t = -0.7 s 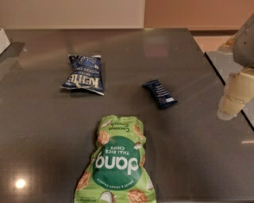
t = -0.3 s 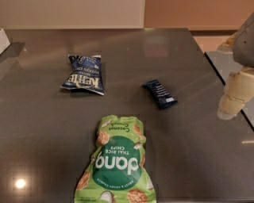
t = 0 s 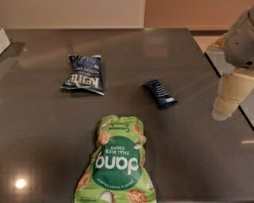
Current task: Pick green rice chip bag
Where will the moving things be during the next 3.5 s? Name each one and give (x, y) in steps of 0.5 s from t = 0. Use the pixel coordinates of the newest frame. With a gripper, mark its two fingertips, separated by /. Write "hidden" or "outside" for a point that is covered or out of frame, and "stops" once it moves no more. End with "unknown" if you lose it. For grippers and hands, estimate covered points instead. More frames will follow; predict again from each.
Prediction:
green rice chip bag: (118, 162) (118, 162) (118, 162) (118, 162) (118, 162) (118, 161) (117, 157) (117, 153)
robot gripper: (206, 52)/(217, 119) (168, 61)/(195, 128) (133, 75)/(174, 138) (103, 95)/(157, 149) (93, 119)/(150, 158) (92, 136)/(142, 163) (97, 135)/(137, 156) (102, 132)/(133, 149)

